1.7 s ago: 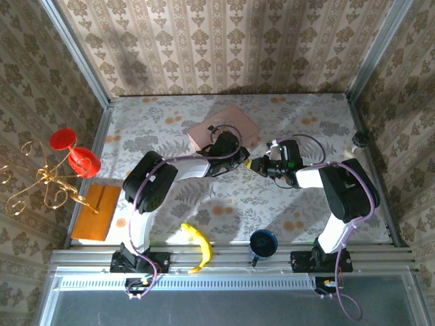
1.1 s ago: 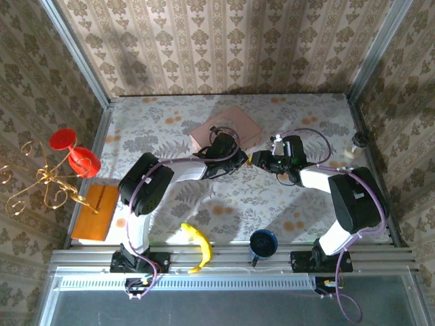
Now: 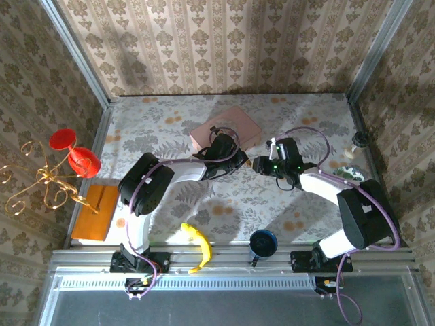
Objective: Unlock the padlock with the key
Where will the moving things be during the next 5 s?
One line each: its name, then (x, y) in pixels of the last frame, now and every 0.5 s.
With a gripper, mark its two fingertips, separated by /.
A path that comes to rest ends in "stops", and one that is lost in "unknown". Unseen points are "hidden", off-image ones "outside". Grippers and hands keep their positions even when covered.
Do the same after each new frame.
robot's right gripper: (254, 164)/(259, 165) (251, 164)/(256, 163) (252, 168)/(258, 166) (252, 170)/(257, 168) (250, 175)/(257, 172) (249, 172)/(254, 170) (247, 169)/(250, 168) (247, 169)/(248, 169) stops

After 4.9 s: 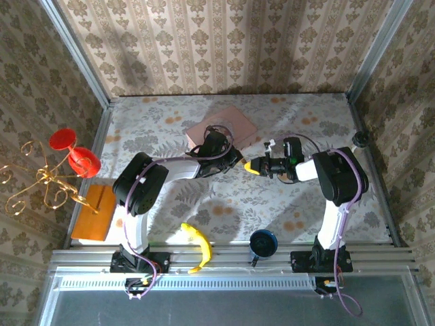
small metal key: (247, 165) (247, 164) (249, 163) (254, 158) (254, 158) (253, 158) (252, 158) (252, 158) (250, 160) (240, 167) (240, 167)
robot's left gripper: (242, 158)/(242, 158) (242, 158)/(243, 158) (242, 158)/(242, 157) (246, 164)/(250, 160) (238, 172)/(252, 158) (222, 162)/(239, 150) (214, 160)/(233, 150) (213, 163)/(231, 153) (212, 162)/(230, 152) (210, 162)/(228, 151) (207, 161)/(225, 150)
robot's right gripper: (246, 166)/(246, 166) (248, 165)/(248, 165) (248, 165)/(248, 165) (255, 158)/(255, 158) (254, 155)/(254, 159) (257, 157)/(259, 162) (250, 149)/(259, 152) (243, 150)/(251, 152) (239, 151)/(245, 152) (237, 159)/(241, 160) (241, 151)/(245, 153)

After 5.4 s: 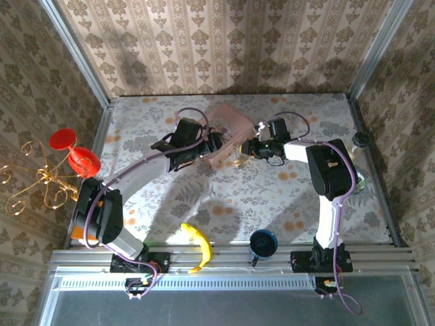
robot's left gripper: (196, 151)/(217, 143) (185, 150)/(207, 144) (185, 150)/(207, 145) (185, 150)/(207, 145) (185, 151)/(207, 145) (183, 152)/(205, 146) stops

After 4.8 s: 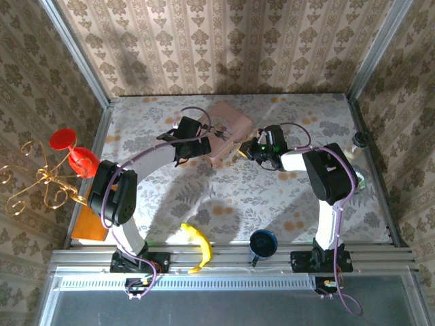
small brass padlock: (235, 158) (235, 158) (237, 156) (236, 155) (235, 155) (233, 154) (232, 155) (230, 156) (227, 158) stops
robot's right gripper: (240, 148)/(240, 149) (240, 148)/(240, 148) (242, 147)/(242, 147) (242, 145)/(243, 146) (244, 144)/(245, 145) (237, 149)/(240, 152) (234, 150)/(237, 153) (229, 152)/(233, 156) (226, 155)/(229, 157) (219, 161)/(221, 164) (219, 161)/(222, 164)

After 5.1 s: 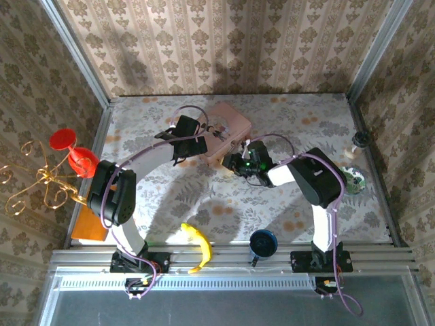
robot's right gripper: (222, 162)/(226, 165) (231, 159)/(236, 162) (227, 158)/(237, 160) (215, 164)/(236, 161) (226, 163)/(243, 160) (245, 162)/(260, 162) (231, 159)/(243, 159) (226, 155)/(237, 156) (228, 156)/(237, 156) (232, 156)/(232, 156) (233, 155)/(234, 156)

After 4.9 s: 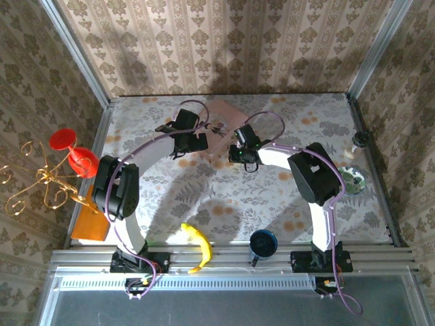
pink tin case: (216, 130) (218, 130) (221, 129) (224, 129) (225, 129) (227, 128) (228, 128) (233, 129) (239, 129) (239, 136) (237, 142)
small brass padlock: (229, 155) (233, 154) (237, 151) (240, 148) (241, 146) (245, 143) (248, 140) (253, 139) (258, 139) (259, 144) (260, 150)
small metal key: hidden hidden (236, 157) (240, 154) (242, 152) (246, 148) (249, 146) (254, 145) hidden hidden hidden
robot's left gripper: (179, 148)/(201, 144) (180, 148)/(202, 144) (181, 149)/(203, 144) (179, 144)/(201, 141) (187, 133)/(210, 133) (188, 133)/(210, 133) (188, 133)/(211, 133) (190, 134)/(213, 134) (192, 134)/(215, 134) (190, 135)/(213, 137) (216, 136)/(238, 144)
robot's right gripper: (233, 156)/(234, 156) (232, 155)/(234, 155) (235, 152)/(237, 152) (239, 147)/(240, 148) (242, 145)/(243, 146) (245, 141)/(246, 142) (250, 138)/(251, 138) (253, 139)/(255, 139) (261, 137)/(262, 137) (259, 145)/(260, 145) (258, 147)/(258, 148)

